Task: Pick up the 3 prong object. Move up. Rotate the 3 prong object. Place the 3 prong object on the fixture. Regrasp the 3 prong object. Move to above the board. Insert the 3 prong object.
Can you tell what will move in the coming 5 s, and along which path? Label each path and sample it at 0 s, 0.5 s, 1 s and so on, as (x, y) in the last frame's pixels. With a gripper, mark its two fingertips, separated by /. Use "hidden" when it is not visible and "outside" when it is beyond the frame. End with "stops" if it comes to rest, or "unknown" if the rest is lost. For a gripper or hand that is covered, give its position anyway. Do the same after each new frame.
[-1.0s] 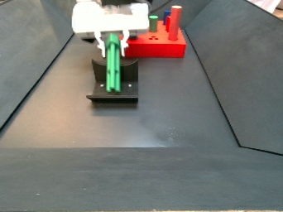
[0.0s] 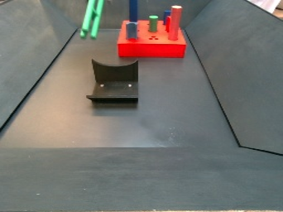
green three-prong peg: (94, 9) (89, 1) hidden hidden hidden hidden hidden hidden (152, 1) (152, 4) (153, 6)
gripper: (91, 4)/(108, 4) outside outside outside outside outside outside outside outside outside outside

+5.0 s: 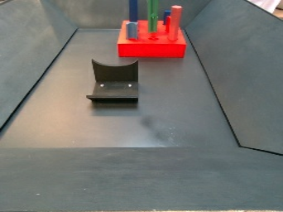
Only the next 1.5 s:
green three-prong peg: (153, 6) (154, 9) (153, 13) (154, 15)
gripper: outside outside (151, 0)/(159, 2) (153, 2)/(160, 4)

